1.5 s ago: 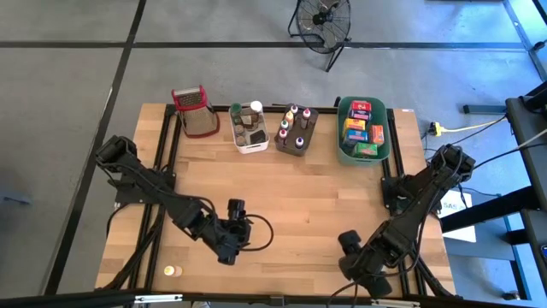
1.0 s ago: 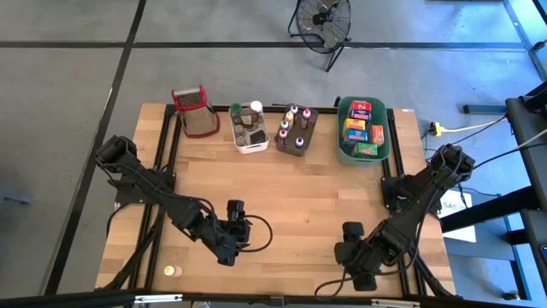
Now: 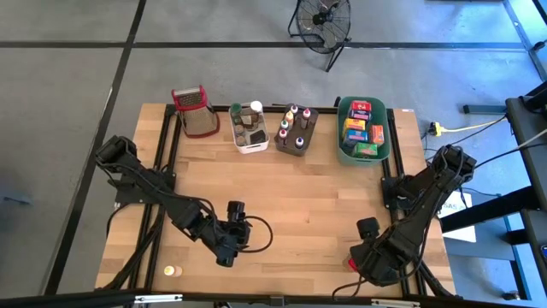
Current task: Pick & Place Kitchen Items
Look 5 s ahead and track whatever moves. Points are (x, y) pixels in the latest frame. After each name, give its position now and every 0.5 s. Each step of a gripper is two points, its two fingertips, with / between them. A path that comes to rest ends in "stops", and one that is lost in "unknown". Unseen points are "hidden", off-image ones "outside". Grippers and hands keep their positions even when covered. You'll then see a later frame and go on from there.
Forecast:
robot's right gripper: (374, 265)/(366, 243) (378, 268)/(369, 247) (368, 267)/(360, 247) (355, 269)/(346, 249) (347, 271)/(338, 251) (354, 271)/(347, 250) (364, 260)/(363, 239) (362, 263)/(358, 241) (358, 261)/(355, 240) (354, 263)/(349, 243) (352, 262)/(348, 248)

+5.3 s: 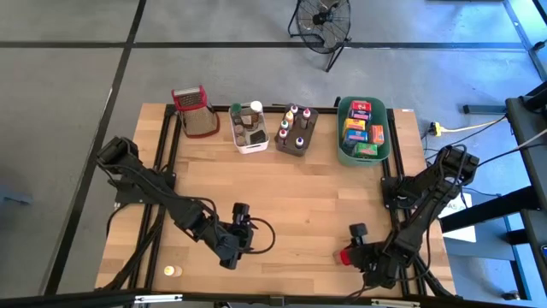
spice jar with red lid: (344, 257) (325, 254) (310, 235) (303, 232) (296, 229) (294, 228) (295, 225) (269, 195) (226, 148) (229, 143) (242, 127)
robot's left gripper: (257, 229)/(253, 248) (284, 238)/(281, 257) (299, 228)/(301, 246) (300, 220)/(304, 238) (300, 218)/(303, 236) (301, 221)/(302, 233) (300, 224)/(302, 236) (283, 197)/(287, 208) (225, 144)/(235, 151) (227, 139)/(236, 145) (239, 122)/(246, 129)
robot's right gripper: (347, 260)/(345, 249) (329, 259)/(326, 248) (314, 241)/(311, 230) (304, 235)/(302, 224) (299, 235)/(296, 223) (299, 235)/(296, 223) (305, 241)/(301, 227) (320, 242)/(317, 228) (320, 243)/(317, 229) (316, 239)/(315, 224) (309, 229)/(307, 214)

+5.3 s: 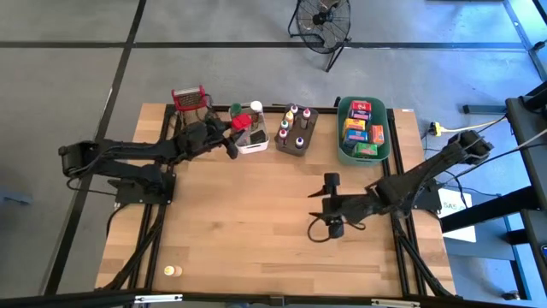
spice jar with red lid: (242, 128) (238, 129) (242, 127) (246, 124) (250, 122) (254, 123) (257, 124) (257, 126) (256, 128) stops
robot's left gripper: (240, 123)/(246, 130) (237, 123)/(242, 130) (238, 120)/(244, 126) (243, 116)/(249, 122) (248, 118)/(254, 124) (250, 115)/(254, 121) (257, 119)/(261, 126) (258, 122)/(262, 130) (258, 121)/(263, 130) stops
robot's right gripper: (309, 214)/(308, 198) (310, 200)/(310, 185) (312, 184)/(313, 170) (316, 183)/(316, 168) (318, 183)/(319, 169) (315, 183)/(316, 169) (314, 183)/(315, 169) (315, 185)/(315, 170) stops

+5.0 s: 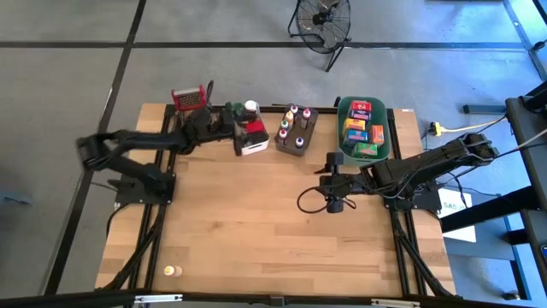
robot's left gripper: (259, 117)/(262, 131) (235, 139)/(240, 156) (234, 201)/(233, 221) (208, 241)/(207, 260) (171, 252)/(175, 271) (150, 261)/(154, 280) (151, 264)/(151, 281) (154, 265)/(155, 278) (155, 265)/(153, 278) stops
robot's right gripper: (315, 188)/(315, 173) (312, 192)/(312, 178) (311, 223)/(307, 207) (314, 260)/(306, 244) (309, 255)/(302, 239) (304, 247)/(298, 231) stops

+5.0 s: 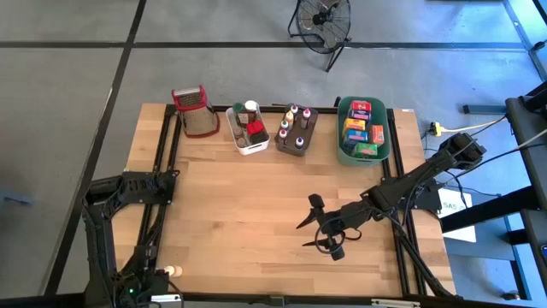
robot's left gripper: (153, 263)/(151, 281) (157, 263)/(155, 280) (156, 262)/(154, 279) (158, 261)/(156, 278) (161, 261)/(159, 278) (164, 260)/(161, 277) (168, 262)/(165, 278) (173, 260)/(169, 276) (177, 260)/(173, 275) (180, 259)/(177, 275) (180, 261)/(178, 272)

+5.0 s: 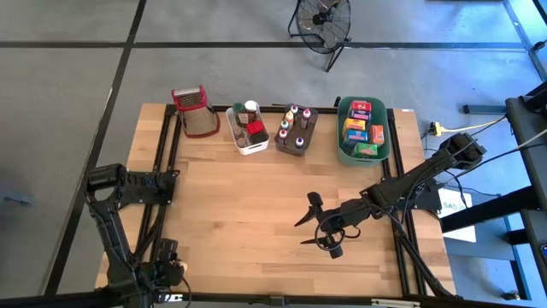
small yellow bottle with white cap: (178, 268) (179, 267) (185, 270) (217, 258) (245, 245) (251, 242) (255, 236) (258, 235) stops
robot's left gripper: (180, 261)/(178, 272) (182, 261)/(180, 270) (188, 264)/(185, 274) (222, 252)/(217, 261) (252, 242)/(248, 251) (255, 238)/(251, 247) (260, 230)/(256, 239) (263, 231)/(259, 240) (264, 229)/(260, 238) (264, 229)/(260, 239) (264, 223)/(261, 238)
robot's right gripper: (301, 243)/(295, 226) (300, 243)/(295, 226) (298, 243)/(292, 227) (300, 253)/(292, 236) (273, 250)/(269, 232) (267, 251)/(264, 231) (264, 249)/(262, 225) (263, 243)/(262, 221) (264, 240)/(263, 229) stops

